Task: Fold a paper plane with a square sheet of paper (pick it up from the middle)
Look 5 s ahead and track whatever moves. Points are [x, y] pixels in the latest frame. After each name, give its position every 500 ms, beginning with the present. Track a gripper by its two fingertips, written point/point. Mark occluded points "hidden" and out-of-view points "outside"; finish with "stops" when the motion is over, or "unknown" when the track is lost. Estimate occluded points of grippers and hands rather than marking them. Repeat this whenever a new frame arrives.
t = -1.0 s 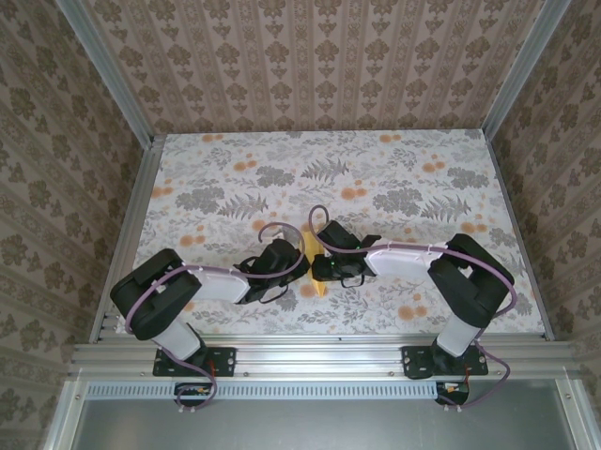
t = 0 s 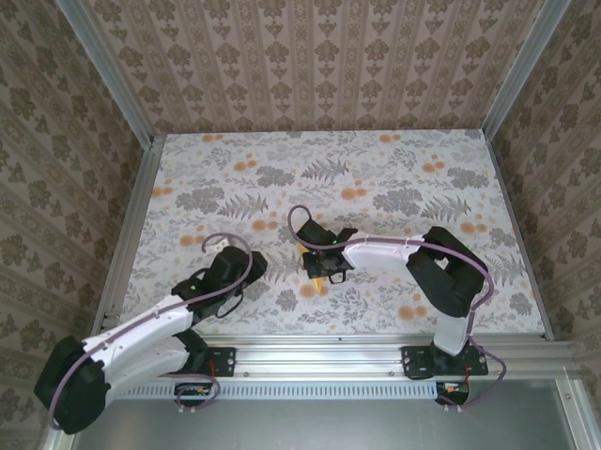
yellow paper plane: [310, 262] [313, 242] [326, 201] stops
robot's left gripper: [247, 267]/[260, 258] [228, 276]/[242, 265] [228, 279]/[243, 269] [229, 279]/[244, 269] [230, 278]/[245, 268] [231, 274]/[246, 265] [223, 243]/[243, 232] [178, 220]/[212, 209] [159, 236]/[193, 225] [176, 224]/[209, 220] [178, 218]/[211, 216]
robot's right gripper: [313, 269]/[318, 268] [319, 244]/[319, 244] [330, 211]/[331, 211] [328, 216]/[331, 216] [327, 217]/[330, 217] [324, 216]/[334, 215] [344, 171]/[374, 172] [418, 189]/[453, 200] [430, 214]/[463, 225] [416, 204]/[449, 210] [407, 208]/[439, 210]

